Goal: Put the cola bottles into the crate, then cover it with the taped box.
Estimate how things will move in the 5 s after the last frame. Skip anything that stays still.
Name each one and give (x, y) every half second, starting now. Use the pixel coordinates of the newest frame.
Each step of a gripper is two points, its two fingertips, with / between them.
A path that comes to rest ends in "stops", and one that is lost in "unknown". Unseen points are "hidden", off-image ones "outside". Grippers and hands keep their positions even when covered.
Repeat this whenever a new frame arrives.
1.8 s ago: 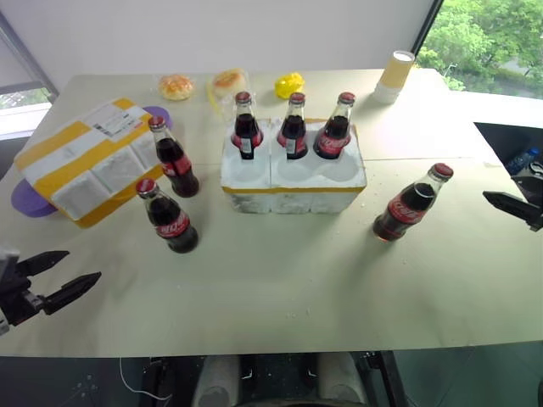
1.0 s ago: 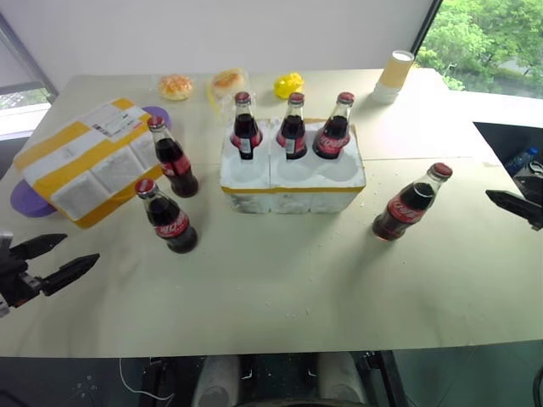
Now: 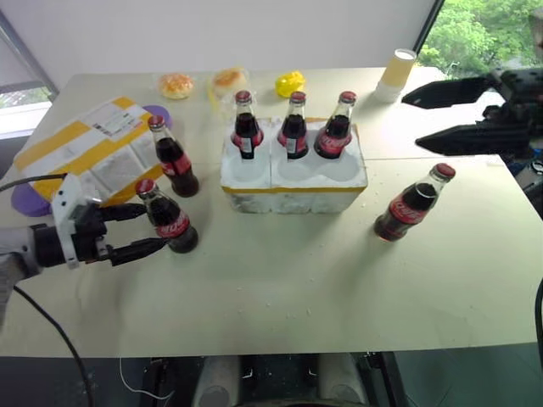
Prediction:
glass cola bottle: (169, 218) (169, 218) (173, 213) (231, 159) (296, 113) (305, 137) (304, 152) (303, 157) stops
left gripper: (149, 208)/(170, 240) (174, 207)/(194, 234) (184, 204)/(200, 230) (247, 154)/(260, 192) (305, 109)/(317, 143) (314, 137)/(323, 166) (287, 128)/(295, 160) (216, 149)/(236, 180) (152, 168)/(187, 183) (155, 164)/(193, 171) (172, 150)/(202, 164)
right gripper: (400, 100)/(415, 142) (393, 103)/(406, 143) (392, 109)/(400, 147) (389, 121)/(394, 159) (391, 133)/(387, 170) (385, 144)/(377, 181) (385, 140)/(370, 175) (378, 137)/(363, 169) (371, 133)/(358, 165) (372, 128)/(360, 159) (373, 125)/(361, 158)

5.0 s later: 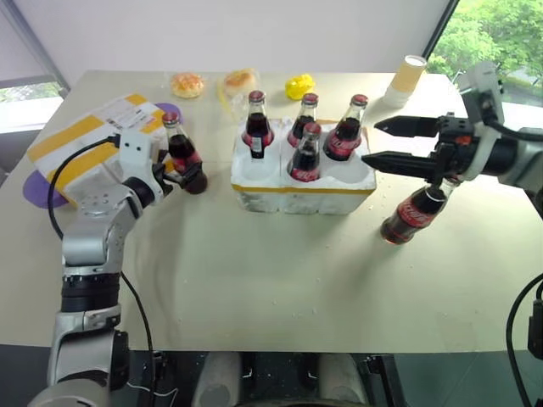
glass cola bottle: (177, 159) (203, 140) (229, 121) (253, 114) (260, 142) (254, 156) stops
glass cola bottle: (413, 206) (413, 206) (413, 206) (413, 206) (413, 206) (413, 206) (413, 206) (413, 206) (413, 206) (413, 206) (438, 167)
left gripper: (172, 150)/(202, 164) (205, 133)/(230, 148) (238, 116)/(258, 133) (266, 109)/(283, 130) (270, 139)/(284, 162) (245, 124)/(267, 157) (233, 171)/(232, 213) (245, 173)/(244, 215) (248, 173)/(249, 216) stops
right gripper: (373, 125)/(361, 158) (375, 127)/(361, 159) (378, 128)/(362, 161) (383, 131)/(367, 162) (386, 132)/(368, 164) (389, 129)/(372, 161) (467, 125)/(445, 155) (467, 207)/(438, 223) (451, 220)/(421, 229) (429, 207)/(400, 214) (434, 164)/(408, 173)

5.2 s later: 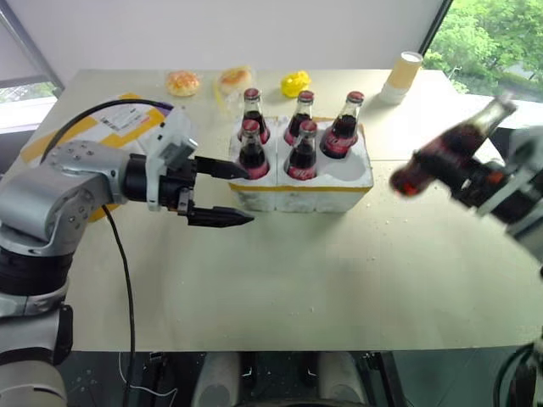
glass cola bottle: (451, 148) (389, 120) (368, 137) (349, 157) stops
white foam box with yellow tape: (96, 160) (96, 160) (96, 160) (96, 160) (96, 160) (96, 160) (96, 160) (102, 145) (116, 106) (157, 57) (240, 84)
left gripper: (249, 176)/(255, 218) (249, 171)/(254, 214) (245, 170)/(253, 213) (245, 168)/(253, 211) (123, 177)/(154, 217) (70, 192)/(97, 223) (55, 195)/(71, 215) (49, 175)/(61, 190) (49, 126)/(60, 142) (76, 70)/(85, 87) (153, 81)/(158, 98)
right gripper: (440, 144)/(413, 153) (382, 121)/(353, 133) (365, 136)/(339, 148) (350, 151)/(322, 170) (407, 102)/(392, 128) (403, 94)/(398, 128) (398, 94)/(399, 137) (405, 102)/(403, 146) (420, 118)/(411, 155) (433, 130)/(418, 162) (445, 131)/(427, 161)

